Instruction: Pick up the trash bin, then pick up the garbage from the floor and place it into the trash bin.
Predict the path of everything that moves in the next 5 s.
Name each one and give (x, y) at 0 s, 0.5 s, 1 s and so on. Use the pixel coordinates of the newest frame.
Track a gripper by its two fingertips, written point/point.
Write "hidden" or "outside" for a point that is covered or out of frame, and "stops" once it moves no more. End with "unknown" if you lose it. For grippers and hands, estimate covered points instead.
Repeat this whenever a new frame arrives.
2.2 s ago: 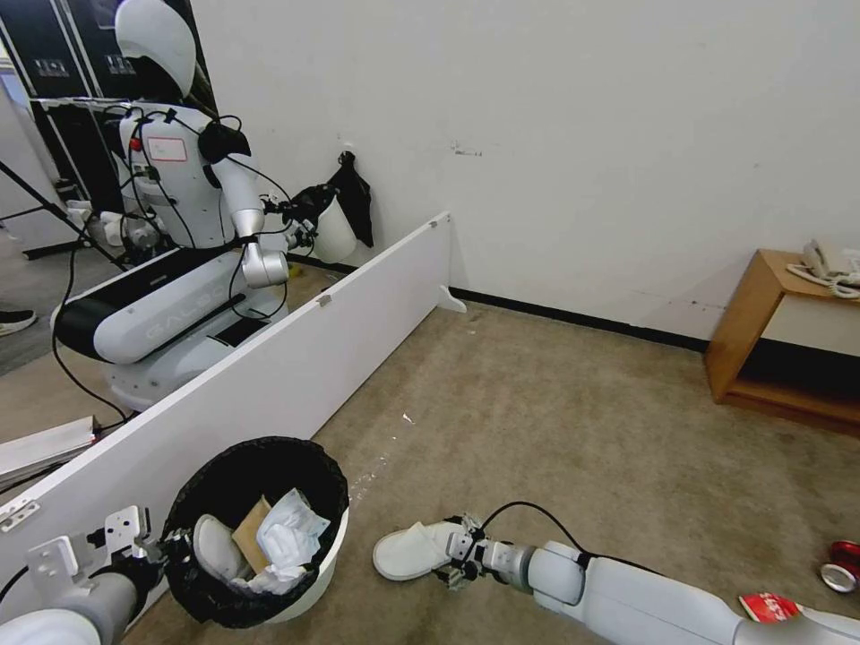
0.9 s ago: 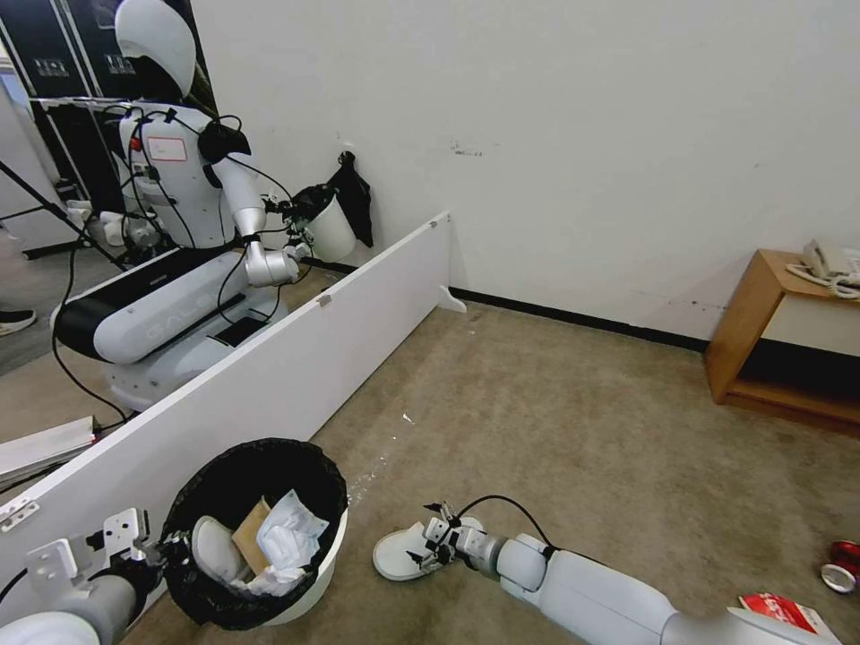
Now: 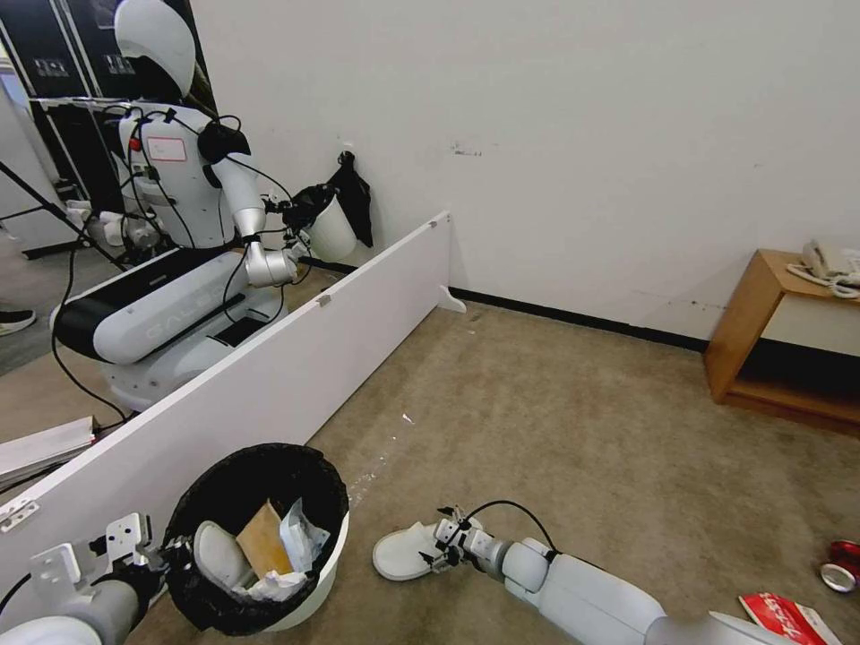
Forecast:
trash bin with black liner: (257, 539) (258, 540) (259, 541) (260, 541) (261, 541) (261, 542) (262, 543) (261, 542) (261, 541) (273, 538) (284, 535)
white slipper: (427, 548) (427, 548) (427, 548) (427, 548) (427, 548) (431, 545) (439, 535) (456, 510) (468, 481) (417, 405) (366, 329)
robot's left gripper: (190, 536)/(191, 536) (191, 537)/(192, 537) (193, 538)/(194, 537) (193, 537)/(194, 536) (193, 537)/(195, 537) (194, 538)/(196, 538) (195, 541)/(196, 540) (194, 542)/(195, 541) (193, 539)/(195, 538) (201, 533)/(202, 533) (214, 528)/(215, 527)
robot's right gripper: (443, 512)/(424, 555) (439, 508)/(420, 550) (435, 512)/(415, 554) (436, 518)/(415, 559) (436, 524)/(416, 560) (430, 538)/(423, 551) (431, 547)/(431, 547) (427, 531)/(427, 531) (465, 488)/(465, 488) (478, 371)/(478, 371) (409, 303)/(409, 303)

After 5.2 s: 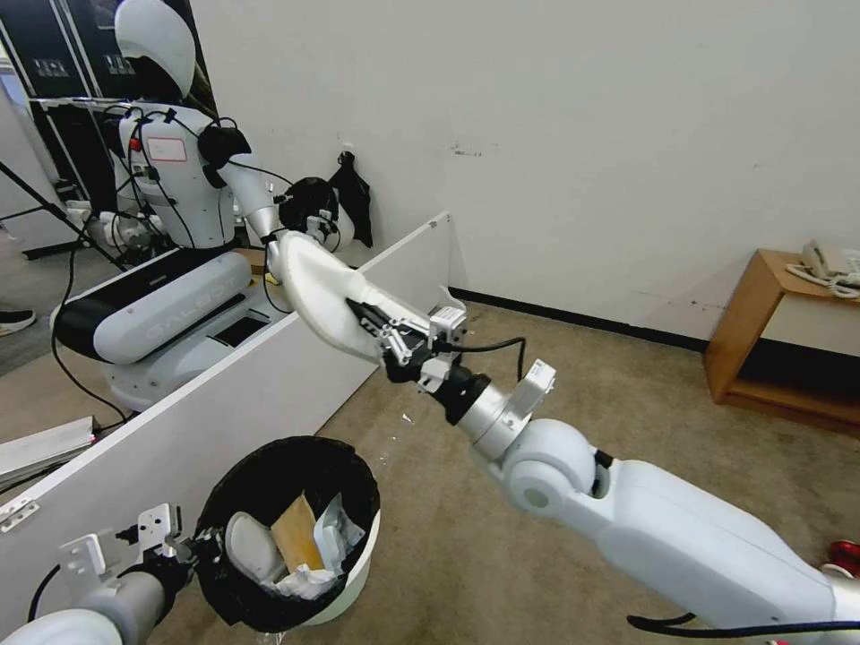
trash bin with black liner: (288, 533) (292, 530) (291, 524) (288, 518) (287, 516) (285, 515) (284, 515) stops
white slipper: (349, 304) (275, 329) (208, 392) (198, 458) (212, 491) (228, 490) (233, 503) (243, 531) (250, 543) stops
robot's left gripper: (221, 527)/(222, 527) (228, 525)/(229, 524) (232, 520)/(233, 519) (229, 514)/(230, 514) (226, 511)/(227, 510) (224, 511)/(225, 510) (222, 511)/(223, 510) (221, 512)/(222, 512) (220, 515)/(221, 514) stops
robot's right gripper: (363, 303)/(363, 303) (278, 317)/(278, 317) (214, 388)/(214, 388) (191, 455)/(191, 455) (204, 493)/(204, 493) (212, 493)/(212, 493) (238, 488)/(234, 492) (258, 468)/(224, 504) (276, 458)/(240, 496) (301, 408)/(270, 437) (357, 287)/(325, 306)

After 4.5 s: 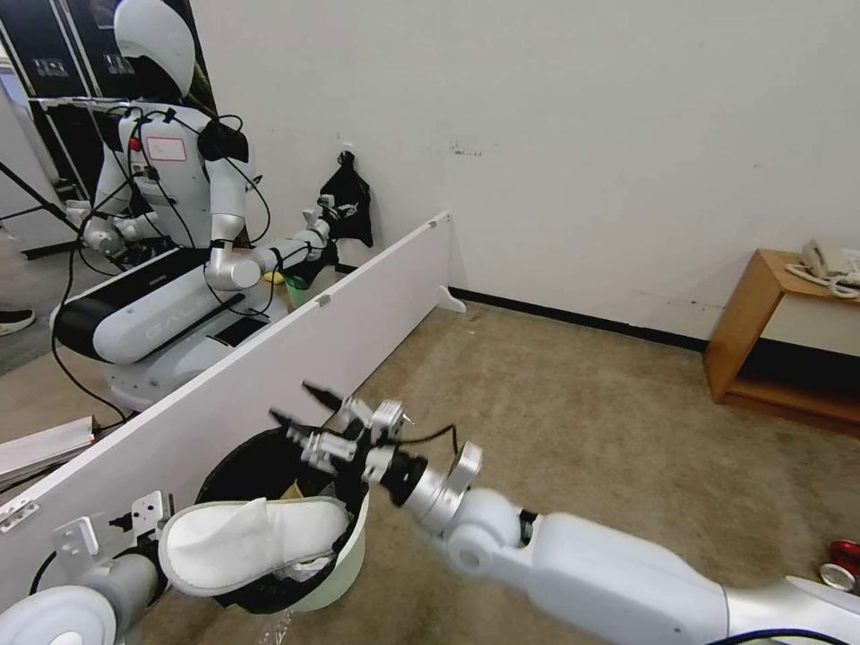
flattened red paper cup: hidden hidden hidden (791, 625) (732, 588) (667, 550) (572, 508) (512, 484) (510, 484) (513, 486) (518, 490)
robot's right gripper: (301, 408)/(270, 437) (357, 287)/(325, 306) (676, 163)/(625, 160) outside/(825, 233) outside/(836, 327) outside/(836, 342) outside/(819, 343) outside/(792, 346) outside/(770, 348) (857, 358)/(758, 353) (854, 365)/(756, 358)

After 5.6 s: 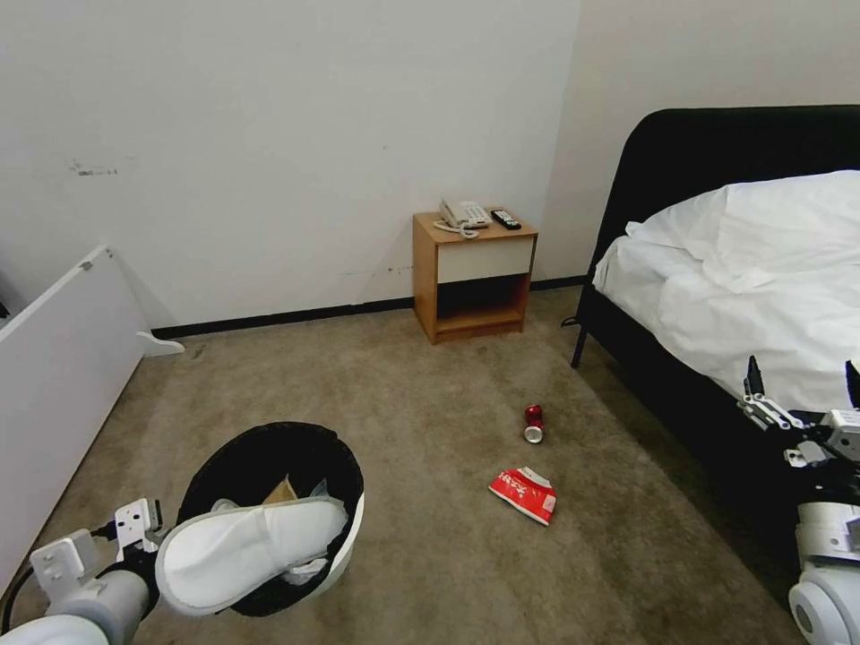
flattened red paper cup: (525, 495) (529, 513) (536, 533) (538, 544) (539, 552) stops
robot's right gripper: (852, 370)/(756, 363) (851, 372)/(755, 365) (850, 373)/(755, 367) (848, 374)/(753, 367) (821, 382)/(734, 381) (729, 439)/(665, 431) (619, 477)/(571, 497) (559, 518)/(522, 551) (584, 529)/(548, 561) (588, 516)/(553, 548) (583, 510)/(549, 542)

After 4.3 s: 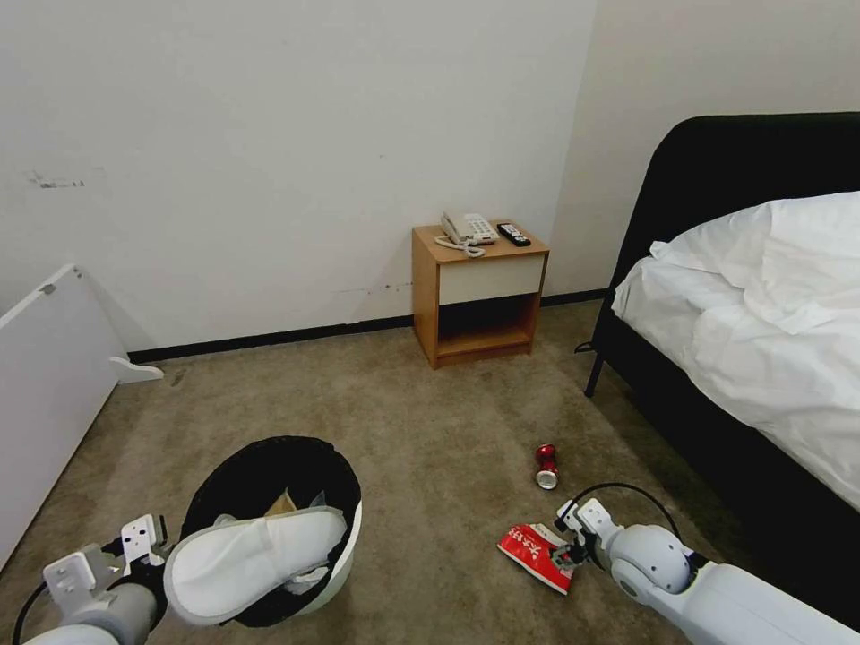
trash bin with black liner: (271, 531) (271, 532) (271, 531) (271, 531) (269, 532) (270, 533) (270, 533) (270, 532) (279, 529) (284, 513) (287, 508)
white slipper: (251, 563) (253, 563) (253, 562) (253, 562) (250, 562) (251, 563) (251, 563) (251, 563) (261, 559) (262, 543) (265, 539)
flattened red paper cup: (540, 556) (540, 556) (540, 556) (540, 556) (540, 556) (539, 555) (539, 554) (540, 554) (531, 495) (488, 391) (373, 398)
robot's left gripper: (207, 530)/(208, 530) (208, 531)/(209, 531) (209, 529)/(210, 529) (209, 527)/(210, 527) (206, 528)/(207, 528) (206, 530)/(207, 529) (208, 529)/(209, 529) (208, 529)/(210, 529) (216, 528)/(218, 528) (222, 514)/(223, 513) (225, 504)/(226, 503)
robot's right gripper: (587, 521)/(551, 553) (587, 511)/(552, 543) (572, 511)/(540, 543) (566, 514)/(534, 545) (568, 527)/(538, 558) (563, 526)/(534, 555) (550, 540)/(537, 552) (547, 550)/(547, 550) (545, 509)/(544, 509) (507, 399)/(507, 399) (374, 340)/(373, 340)

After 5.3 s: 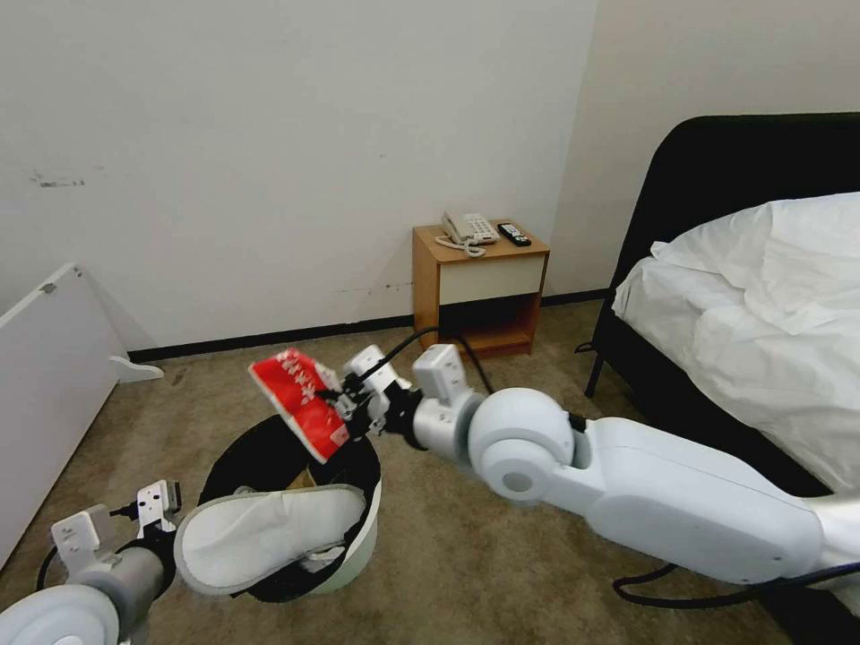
trash bin with black liner: (289, 505) (289, 503) (289, 503) (289, 503) (290, 503) (291, 505) (288, 506) (276, 507) stops
flattened red paper cup: (304, 402) (297, 447) (297, 479) (304, 491) (314, 493) (321, 494) (318, 495) (308, 495) stops
robot's left gripper: (227, 502)/(228, 501) (227, 498)/(228, 497) (227, 496)/(229, 495) (229, 495)/(230, 494) (228, 497)/(229, 497) (229, 500)/(230, 500) (227, 502)/(229, 502) (213, 501)/(214, 500) (199, 508)/(200, 507) (203, 511)/(204, 511) (206, 509)/(207, 509)
robot's right gripper: (331, 381)/(331, 381) (310, 441)/(310, 441) (305, 473)/(305, 473) (318, 484)/(318, 484) (328, 462)/(309, 483) (338, 431)/(292, 476) (326, 392)/(269, 441) (503, 246)/(441, 258) (794, 164)/(713, 159) outside/(818, 258) outside/(814, 297)

